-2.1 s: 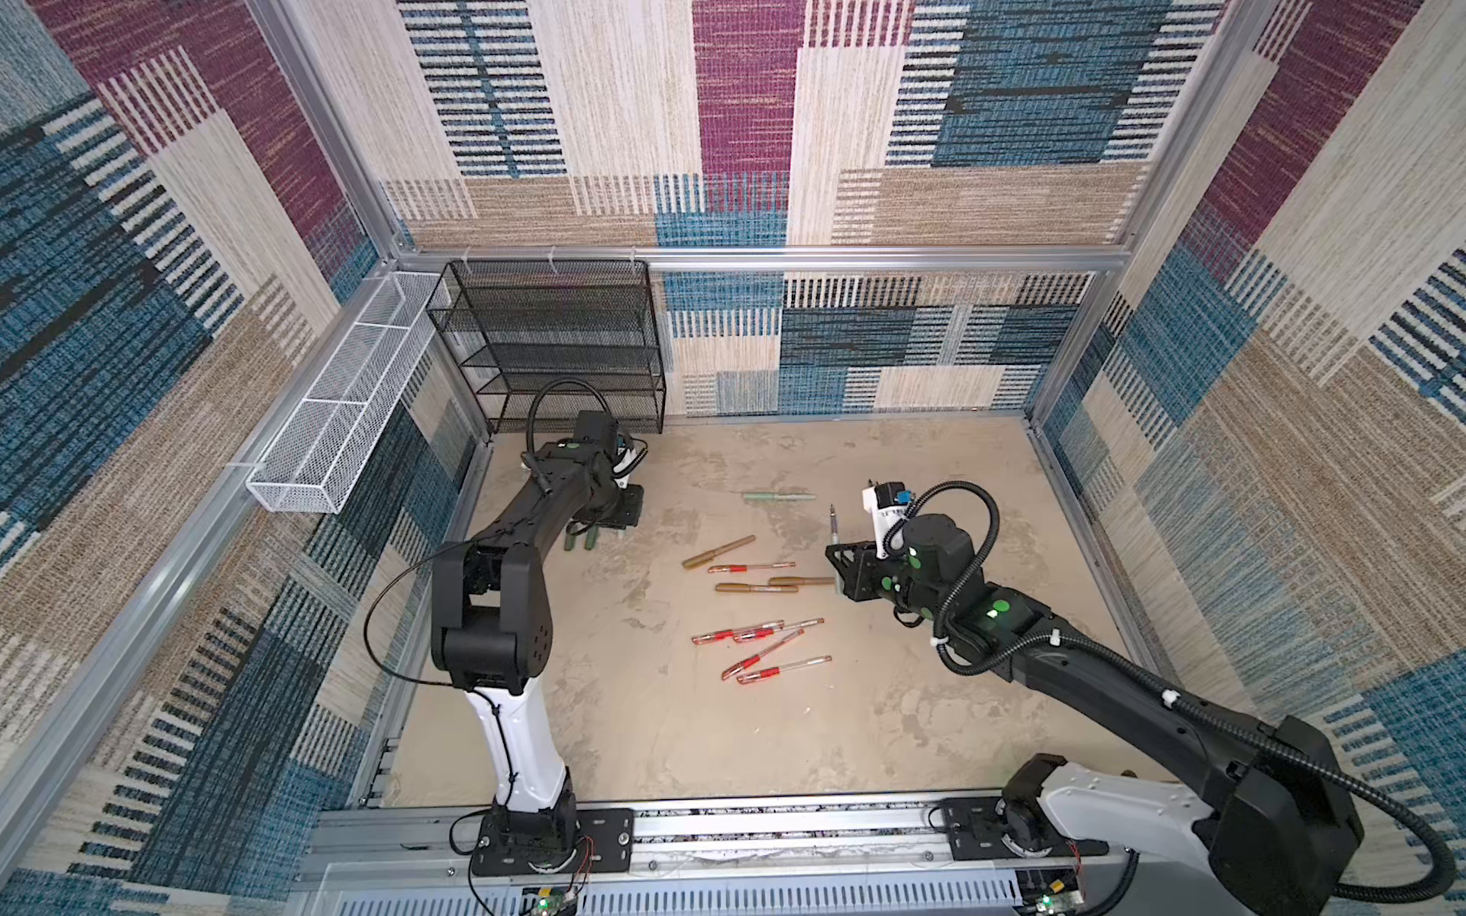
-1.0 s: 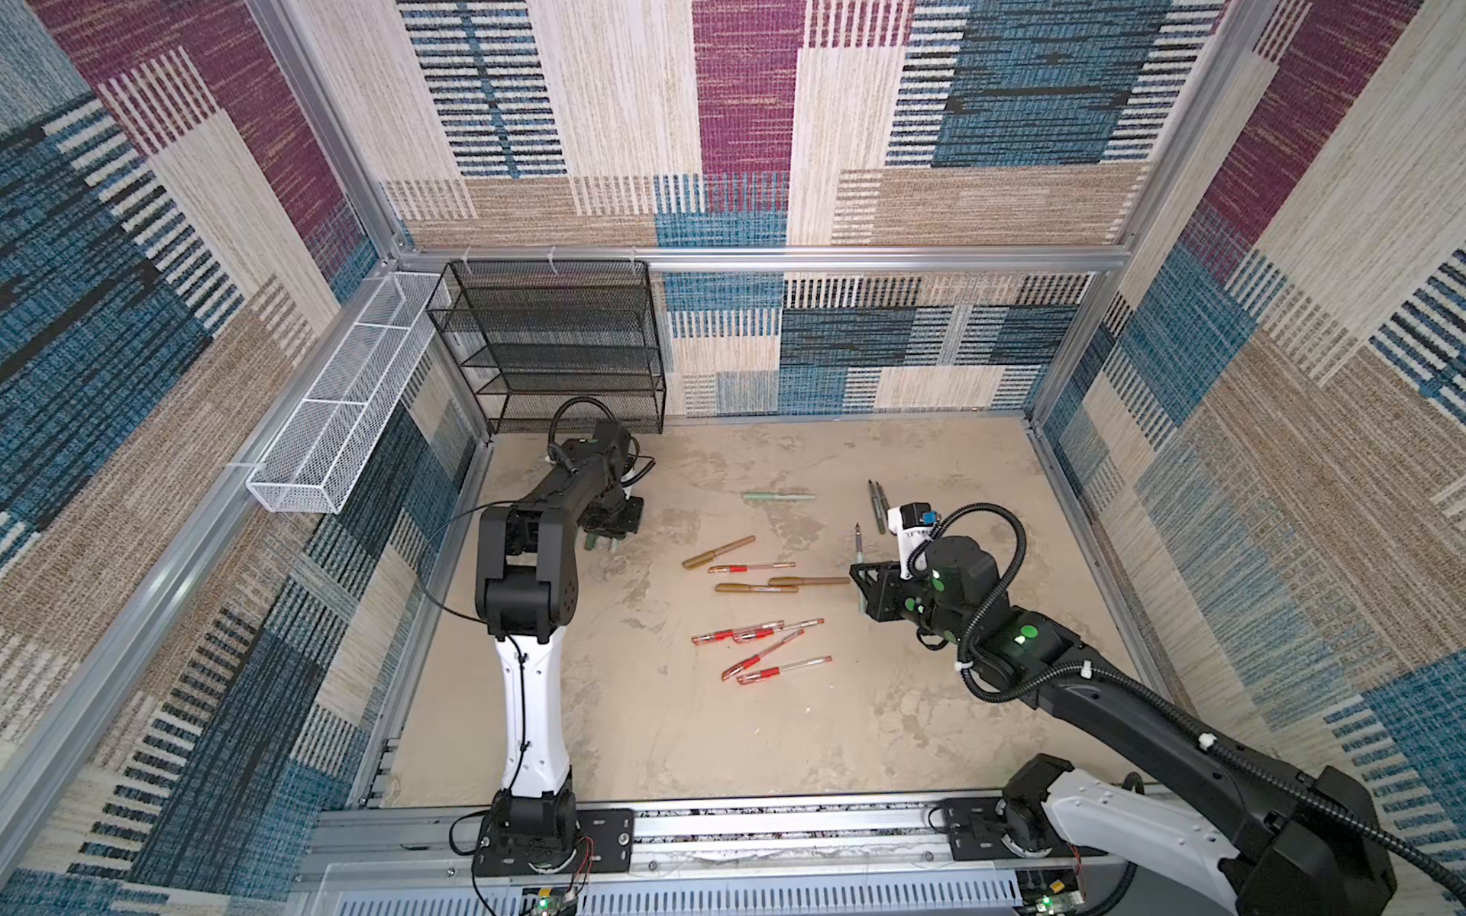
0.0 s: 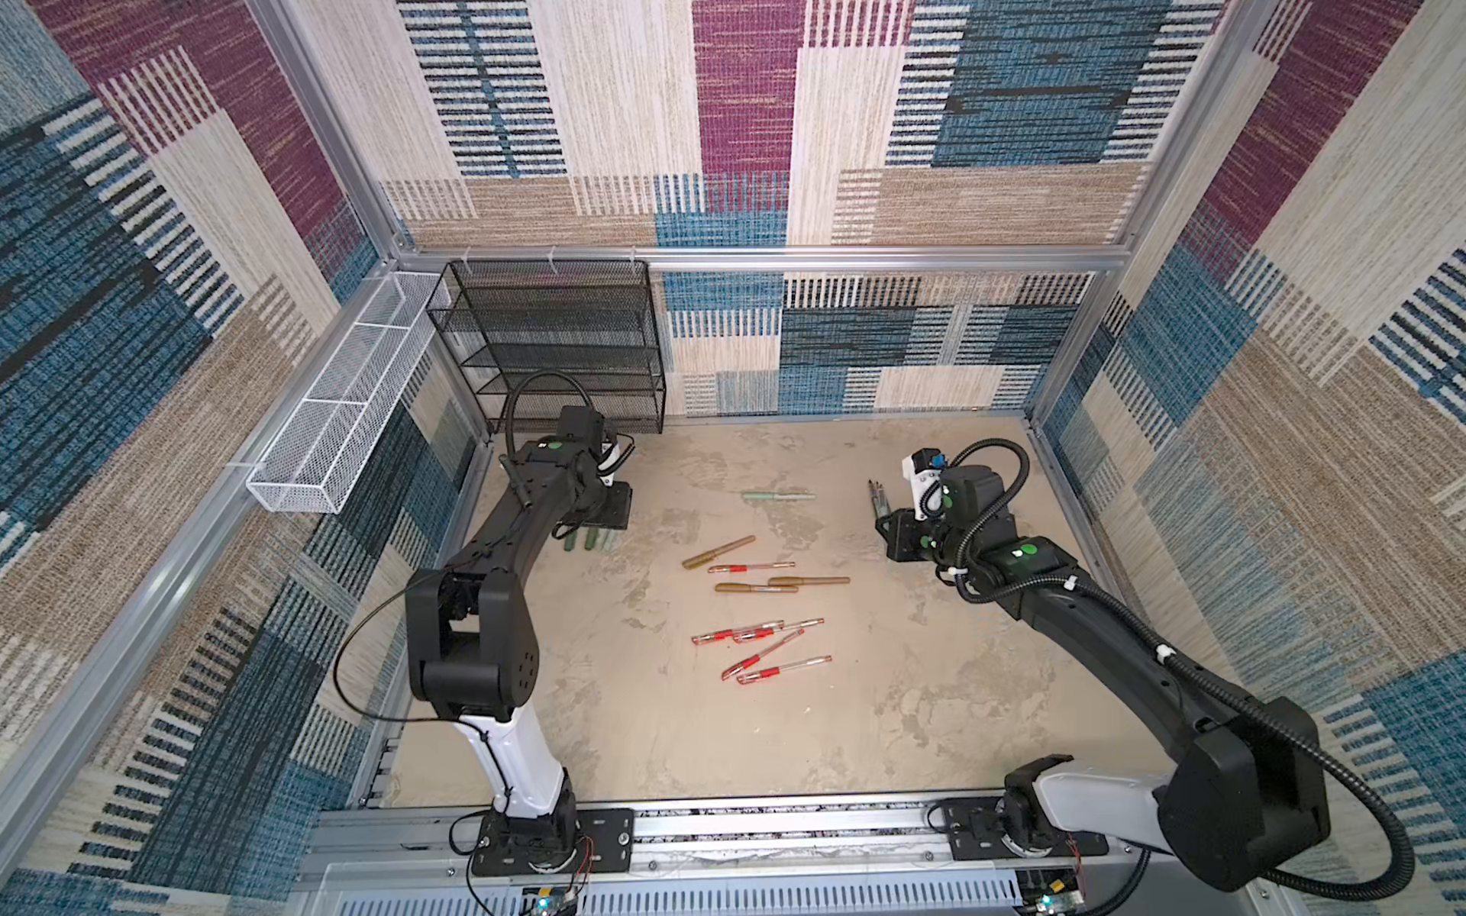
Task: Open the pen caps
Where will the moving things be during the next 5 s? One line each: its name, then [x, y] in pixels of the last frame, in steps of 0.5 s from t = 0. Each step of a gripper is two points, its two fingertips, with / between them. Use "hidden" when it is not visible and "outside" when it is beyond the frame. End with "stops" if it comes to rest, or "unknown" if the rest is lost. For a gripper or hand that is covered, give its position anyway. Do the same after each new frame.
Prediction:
light green pen: [882, 511] [904, 488] [910, 490] [903, 499] [897, 505] [896, 506] [896, 506] [896, 506] [896, 506] [896, 506] hidden
robot's left gripper: [594, 516]/[626, 519] [581, 527]/[632, 533] [563, 530]/[620, 530] stops
robot's right gripper: [878, 523]/[883, 523] [902, 495]/[907, 495] [913, 499]/[918, 498] [903, 504]/[908, 503] [899, 505]/[905, 505] [897, 493]/[909, 494] [841, 472]/[864, 473] [785, 467]/[806, 467] [777, 494]/[794, 493] stops

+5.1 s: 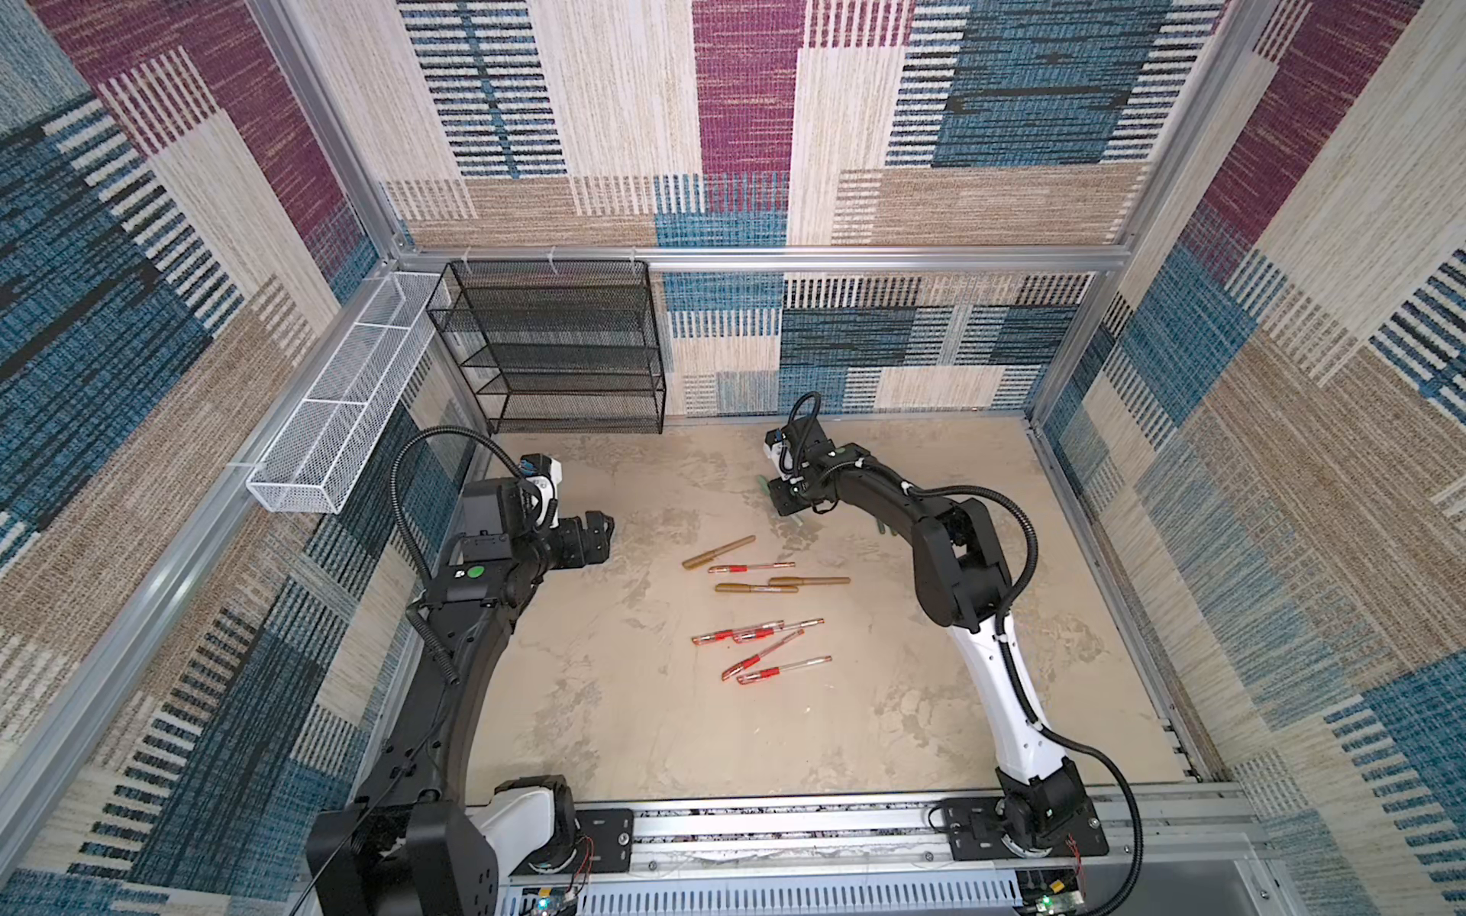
light green pen: [786, 504] [791, 507] [770, 501] [748, 508] [725, 516] [707, 522] [706, 524] [707, 532] [746, 533] [802, 520] [838, 513]
light green pen cap: [770, 488] [777, 491] [756, 484] [736, 490] [715, 495] [699, 499] [699, 499] [695, 498] [667, 490] [637, 513] [628, 536]
robot's left gripper: [554, 527]/[611, 522] [555, 524]/[611, 519] [606, 507]/[652, 502] [676, 494]/[715, 487] [698, 490]/[710, 486] [699, 489]/[704, 487] [700, 490]/[705, 488] [693, 491]/[699, 489] [653, 467]/[659, 465] [635, 512]/[641, 512] [630, 532]/[637, 533]
robot's right gripper: [780, 504]/[788, 501] [792, 508]/[797, 506] [752, 504]/[757, 502] [713, 509]/[718, 508] [703, 519]/[709, 517] [700, 530]/[717, 525] [698, 540]/[709, 535] [700, 543]/[705, 541] [749, 574]/[753, 572] [799, 541]/[804, 540] [836, 533]/[841, 532]

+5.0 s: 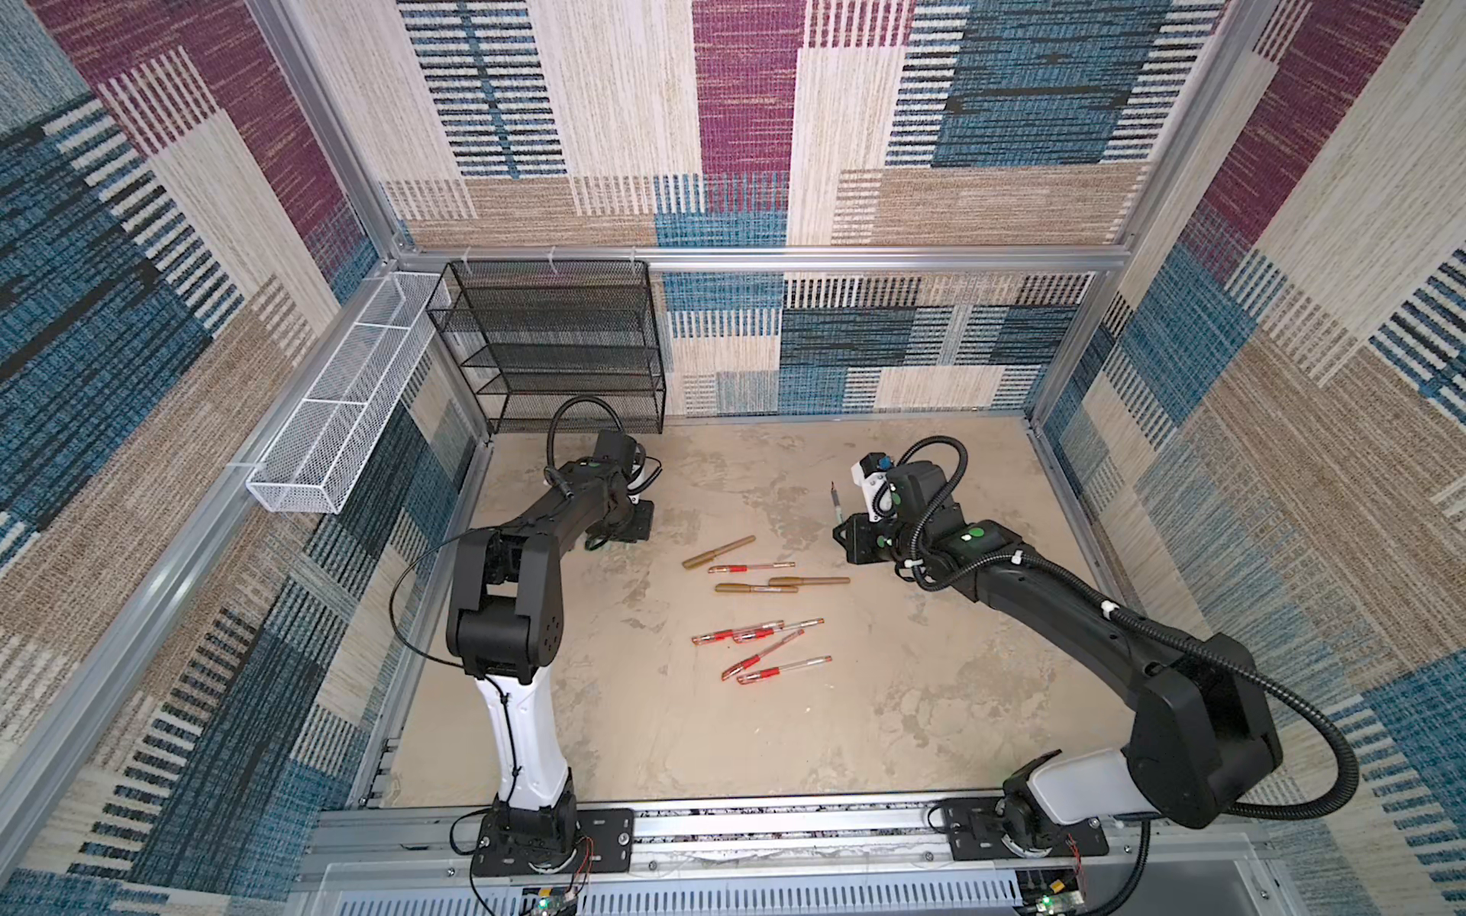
light green pen: [838, 513] [864, 508] [886, 497] [916, 485] [916, 481] [910, 494] [906, 503] stops
robot's left gripper: [630, 532]/[637, 533] [626, 540]/[632, 541] [616, 525]/[638, 528] [605, 507]/[645, 513] [597, 515]/[652, 525] [580, 509]/[637, 516] [569, 511]/[627, 513] [568, 511]/[625, 512] [562, 510]/[619, 509] stops
robot's right gripper: [836, 533]/[841, 532] [861, 529]/[866, 529] [883, 517]/[888, 517] [911, 501]/[916, 502] [914, 494]/[919, 494] [910, 503]/[915, 503] [903, 510]/[911, 510] [905, 492]/[915, 492] [843, 482]/[863, 478] [757, 526]/[779, 506] [727, 549]/[745, 526]

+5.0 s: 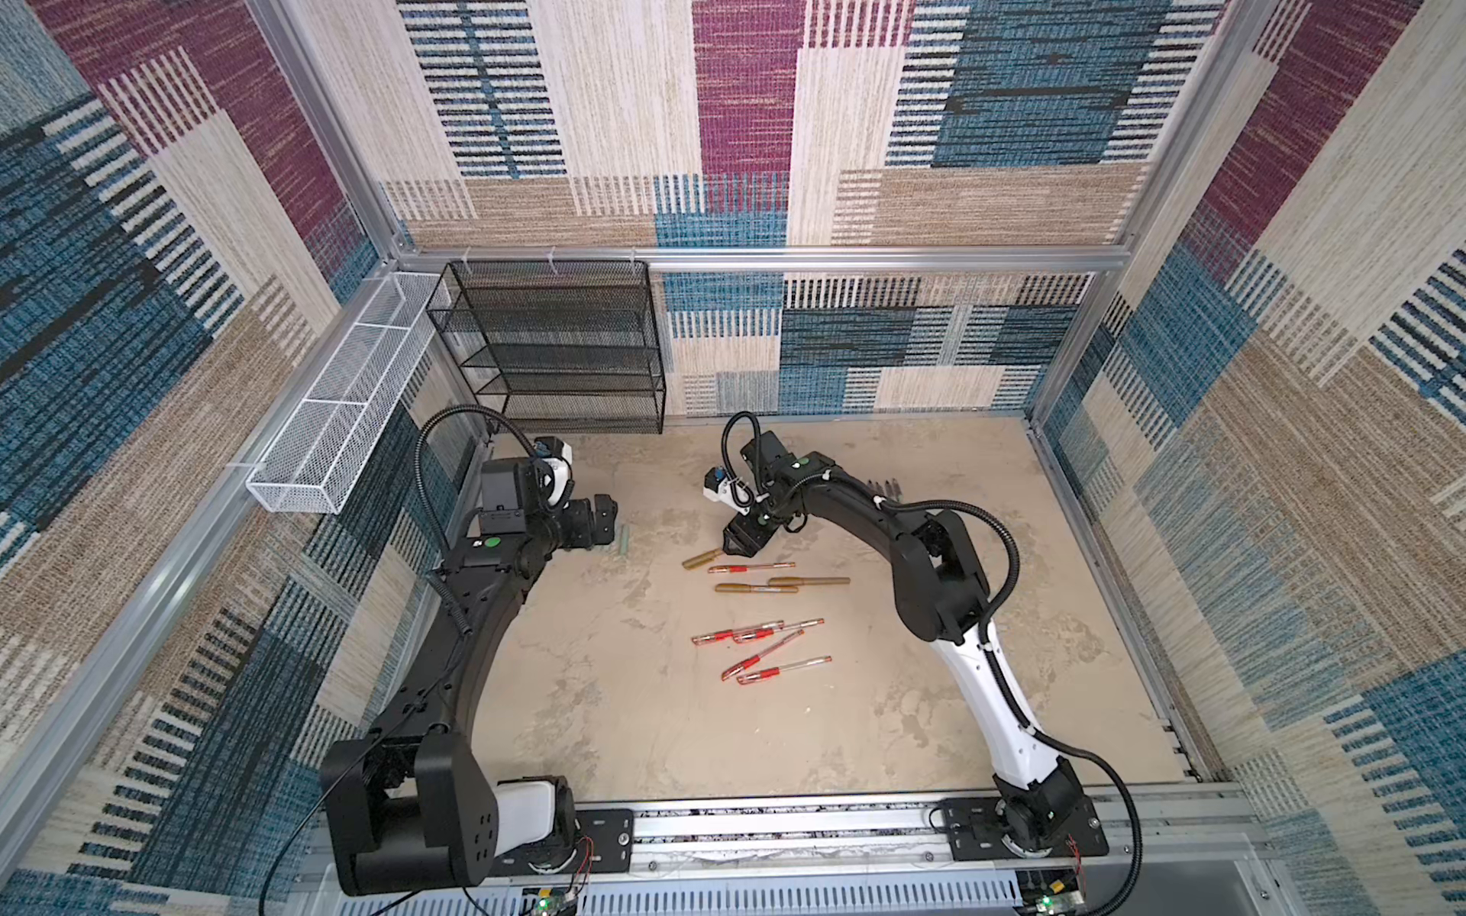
brown pen: [719, 552] [718, 547] [724, 538] [735, 532] [716, 524] [687, 534] [673, 540] [670, 538] [671, 541] [689, 572] [716, 565]
brown pen cap: [699, 559] [695, 551] [703, 532] [716, 521] [697, 509] [670, 518] [658, 523] [656, 519] [657, 523] [634, 497] [633, 496]
robot's left gripper: [557, 508]/[615, 507] [557, 509]/[615, 507] [555, 509]/[613, 506] [566, 507]/[621, 504] [615, 507]/[655, 501] [646, 515]/[671, 507] [662, 511]/[664, 510] [657, 511]/[662, 509] [656, 513]/[660, 512] [653, 512]/[657, 509] [629, 488]/[634, 487]
robot's right gripper: [727, 549]/[745, 526] [725, 551]/[736, 535] [734, 547]/[738, 541] [745, 544]/[748, 540] [729, 532]/[733, 528] [686, 549]/[690, 546] [677, 554]/[682, 550] [661, 551]/[676, 540] [666, 553]/[670, 550] [677, 563]/[681, 560] [712, 586]/[716, 583]

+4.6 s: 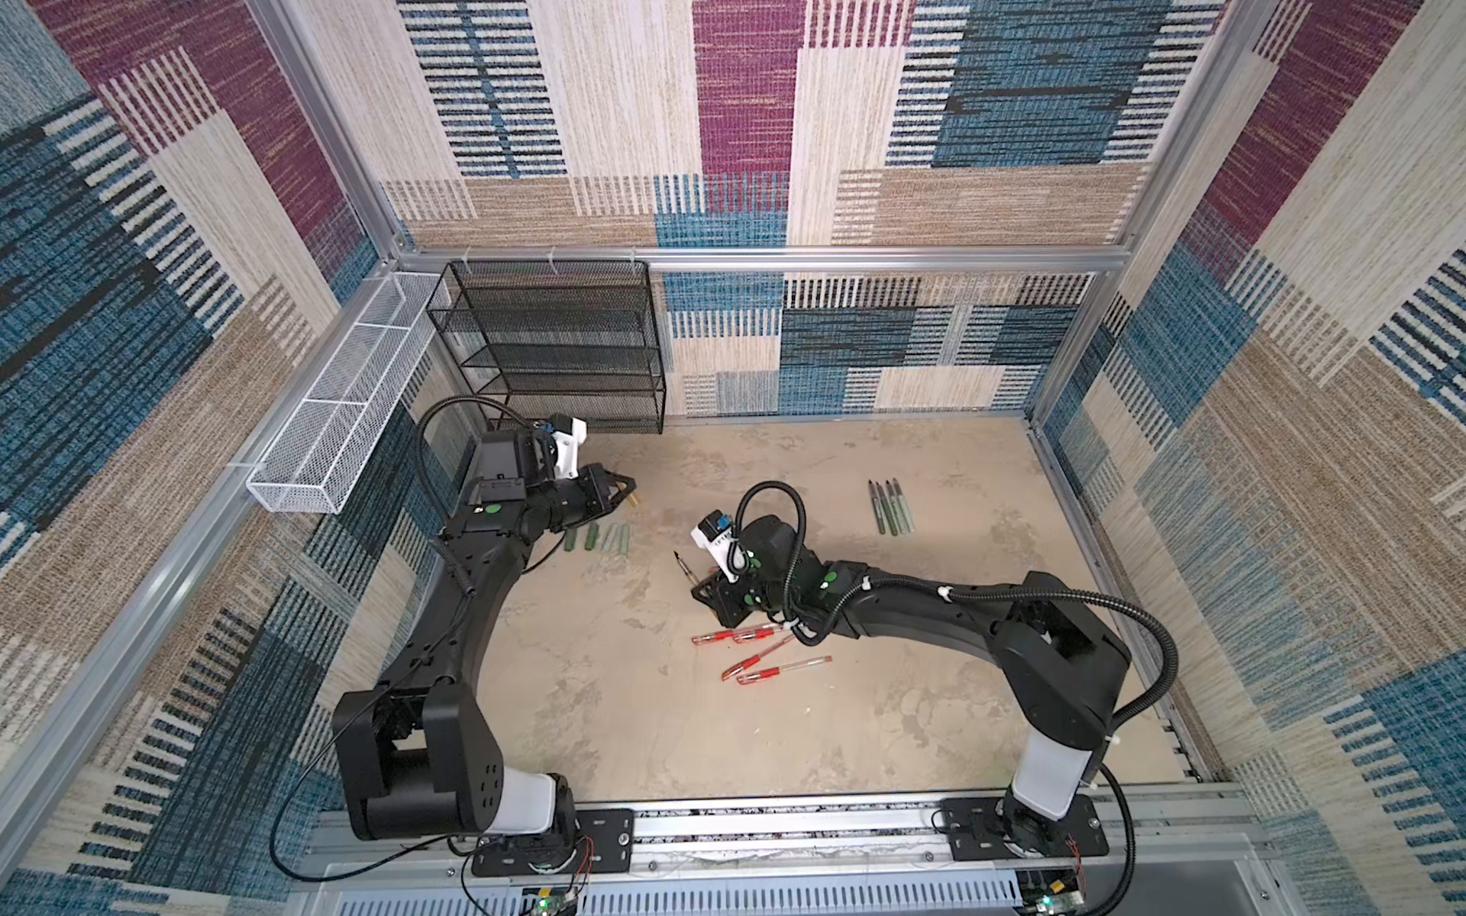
brown pen: [694, 579] [722, 561] [781, 548] [807, 552] [812, 552] [815, 549] [815, 527] [832, 516] [849, 506] [859, 500] [861, 502]
brown pen cap: [628, 490] [634, 497] [650, 521] [648, 537] stops
robot's left gripper: [633, 487]/[638, 485] [635, 491]/[640, 490] [650, 520]/[656, 520] [648, 536]/[653, 535] [641, 539]/[652, 539] [640, 526]/[662, 526] [624, 493]/[669, 494] [607, 503]/[662, 508] [591, 541]/[647, 544] stops
robot's right gripper: [694, 589]/[698, 586] [722, 575]/[726, 572] [780, 561]/[785, 559] [804, 565]/[809, 563] [808, 566]/[814, 565] [811, 566]/[817, 564] [811, 537]/[816, 535] [829, 532]/[834, 531] [847, 516]/[852, 516] [861, 501]/[866, 501] [860, 502]/[866, 502]

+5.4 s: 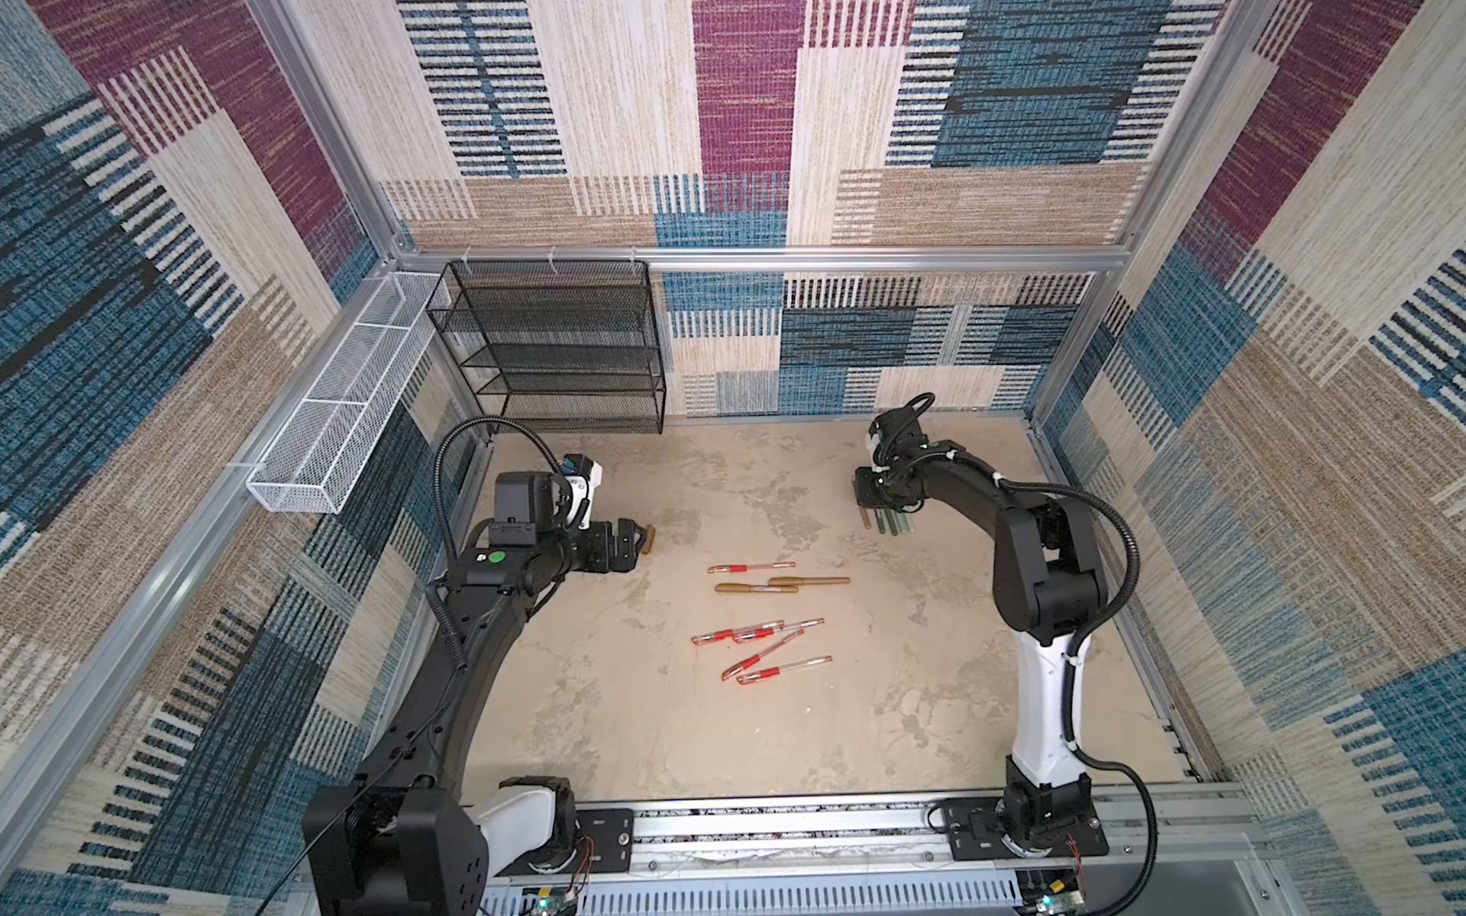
brown pen: [809, 582] [809, 582] [809, 582] [809, 582] [809, 573] [806, 563] [786, 538] [753, 536] [730, 538] [721, 538] [714, 538]
robot's left gripper: [588, 531]/[644, 535] [587, 529]/[643, 533] [587, 527]/[642, 530] [583, 527]/[639, 529] [582, 527]/[638, 529] [583, 527]/[639, 529] [604, 509]/[650, 499] [675, 503]/[711, 492] [714, 504]/[734, 502] [717, 505]/[722, 505] [712, 507]/[718, 507]
robot's right gripper: [860, 496]/[873, 497] [839, 529]/[863, 520] [823, 581]/[840, 561] [817, 587]/[830, 568] [819, 584]/[823, 578] [822, 586]/[825, 582] [796, 549]/[799, 545] [745, 556]/[749, 553] [726, 556]/[730, 554] [722, 555]/[726, 553] [710, 550]/[719, 546]

